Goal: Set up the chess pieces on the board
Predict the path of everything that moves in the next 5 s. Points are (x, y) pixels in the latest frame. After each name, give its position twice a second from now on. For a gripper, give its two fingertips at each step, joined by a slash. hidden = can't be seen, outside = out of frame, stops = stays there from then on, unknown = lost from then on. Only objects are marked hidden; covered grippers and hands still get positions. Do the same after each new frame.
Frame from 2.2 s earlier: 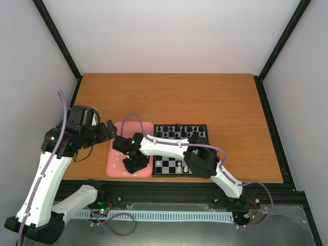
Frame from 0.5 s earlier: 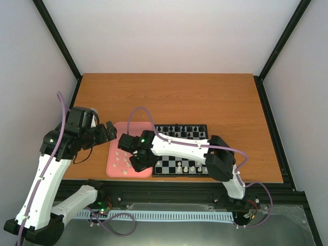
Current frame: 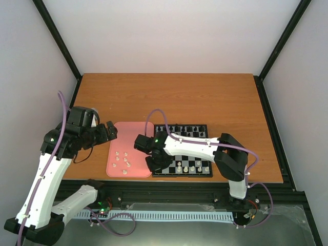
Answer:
robot's left gripper: (97, 137)/(117, 130) (97, 137)/(118, 130) (97, 137)/(118, 130) (98, 137)/(118, 130) (98, 137)/(118, 130) (98, 137)/(118, 130) (96, 133)/(116, 126) (80, 128)/(102, 118) (81, 129)/(103, 120) (82, 131)/(104, 121) (83, 132)/(105, 123)
robot's right gripper: (157, 169)/(159, 168) (157, 169)/(159, 168) (158, 170)/(160, 169) (157, 170)/(160, 170) (156, 171)/(161, 169) (153, 168)/(164, 164) (131, 161)/(143, 156) (125, 165)/(134, 161) (126, 165)/(131, 162) (128, 166)/(131, 165) (130, 164)/(132, 163)

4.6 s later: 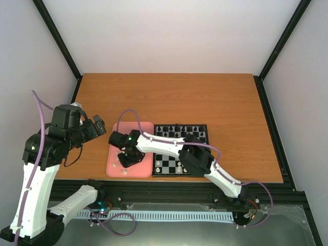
robot's left gripper: (83, 131)/(104, 122) (84, 132)/(105, 123) (87, 134)/(108, 126) (89, 134)/(110, 126) (89, 134)/(110, 126) (89, 135)/(110, 126) (90, 135)/(111, 126) (90, 134)/(111, 126) (87, 129)/(109, 121) (83, 130)/(105, 122) (82, 132)/(104, 123)
robot's right gripper: (128, 165)/(130, 165) (132, 162)/(133, 162) (160, 164)/(161, 164) (167, 170)/(168, 169) (166, 170)/(167, 169) (166, 170)/(168, 169) (164, 170)/(168, 169) (160, 164)/(167, 162) (139, 154)/(148, 151) (119, 170)/(127, 166) (121, 175)/(128, 171)

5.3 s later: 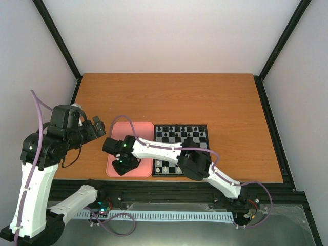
robot's left gripper: (82, 133)/(104, 124) (84, 134)/(106, 125) (84, 135)/(106, 126) (86, 135)/(107, 126) (89, 136)/(110, 128) (89, 136)/(110, 127) (90, 136)/(110, 127) (90, 136)/(111, 128) (90, 136)/(111, 128) (89, 132)/(110, 123) (87, 132)/(109, 123)
robot's right gripper: (121, 174)/(127, 171) (123, 174)/(126, 172) (125, 171)/(126, 171) (153, 161)/(154, 161) (175, 168)/(175, 167) (172, 168)/(173, 167) (173, 170)/(174, 169) (171, 171)/(175, 169) (163, 163)/(171, 160) (135, 152)/(144, 148) (123, 154)/(131, 150)

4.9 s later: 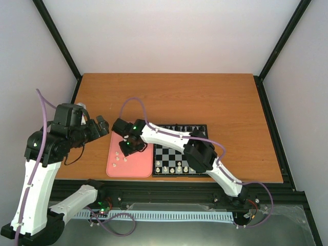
robot's right gripper: (125, 154)/(133, 151) (121, 153)/(127, 150) (124, 154)/(129, 152) (126, 153)/(127, 153) (131, 146)/(131, 146) (156, 151)/(157, 151) (165, 156)/(165, 156) (165, 159)/(166, 158) (165, 161)/(166, 160) (165, 162)/(166, 161) (163, 162)/(169, 160)

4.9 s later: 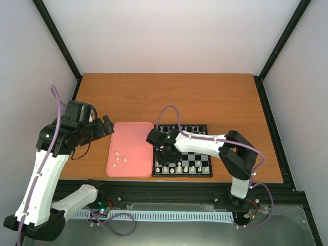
robot's left gripper: (92, 133)/(113, 124) (92, 133)/(113, 124) (85, 125)/(107, 116) (83, 129)/(105, 120) (83, 130)/(105, 121) (83, 131)/(105, 122) (85, 131)/(106, 123) (85, 131)/(107, 123) (88, 131)/(109, 123) stops
robot's right gripper: (164, 162)/(168, 161) (160, 157)/(167, 155) (131, 150)/(138, 148) (121, 161)/(127, 158) (123, 162)/(128, 159) (122, 161)/(127, 159) (124, 160)/(125, 159) (136, 149)/(136, 149) (169, 154)/(169, 154) (173, 160)/(174, 160) (172, 160)/(173, 160)

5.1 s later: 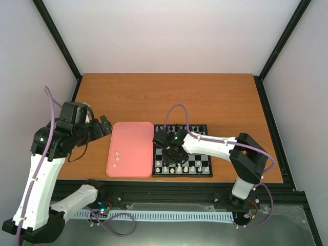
robot's right gripper: (172, 160)/(173, 160) (171, 161)/(173, 160) (171, 161)/(174, 161) (171, 162)/(174, 161) (170, 163)/(177, 161) (169, 160)/(177, 158) (170, 156)/(174, 156) (170, 156)/(172, 155) (171, 158)/(173, 157) (172, 158)/(173, 158) (165, 152)/(171, 150)

